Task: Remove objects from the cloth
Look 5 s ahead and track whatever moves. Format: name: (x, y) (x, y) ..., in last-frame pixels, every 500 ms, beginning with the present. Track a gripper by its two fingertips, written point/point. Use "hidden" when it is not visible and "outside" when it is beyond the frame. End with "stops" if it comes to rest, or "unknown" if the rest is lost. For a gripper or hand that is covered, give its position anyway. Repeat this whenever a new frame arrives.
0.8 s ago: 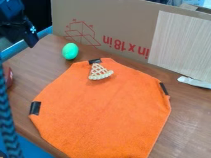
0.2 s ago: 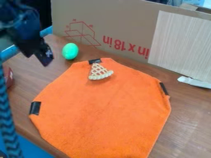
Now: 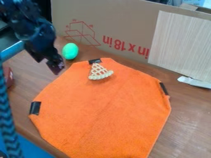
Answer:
toy lattice pie slice: (100, 73) (100, 73) (100, 73) (100, 73) (100, 73) (100, 73) (100, 73) (97, 72) (94, 72) (91, 71) (83, 71)
black robot gripper: (55, 73)/(39, 61) (69, 82)/(56, 64) (79, 85)/(67, 67) (88, 87)/(79, 69) (96, 87)/(86, 69) (103, 85)/(92, 69) (109, 82)/(97, 67) (105, 78)/(99, 71) (102, 75)/(98, 69) (97, 71)/(94, 65) (89, 67)/(85, 62)

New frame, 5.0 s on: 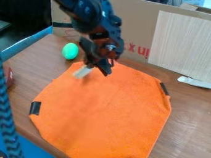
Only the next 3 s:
toy lattice pie slice: (83, 71) (70, 63) (52, 53) (39, 53) (28, 54) (26, 63) (28, 63)
black robot gripper: (89, 67)/(85, 62) (74, 58)/(70, 53) (56, 48)/(53, 44) (43, 48)/(39, 44) (33, 50)/(29, 46) (32, 60)/(27, 56) (37, 68)/(24, 58)

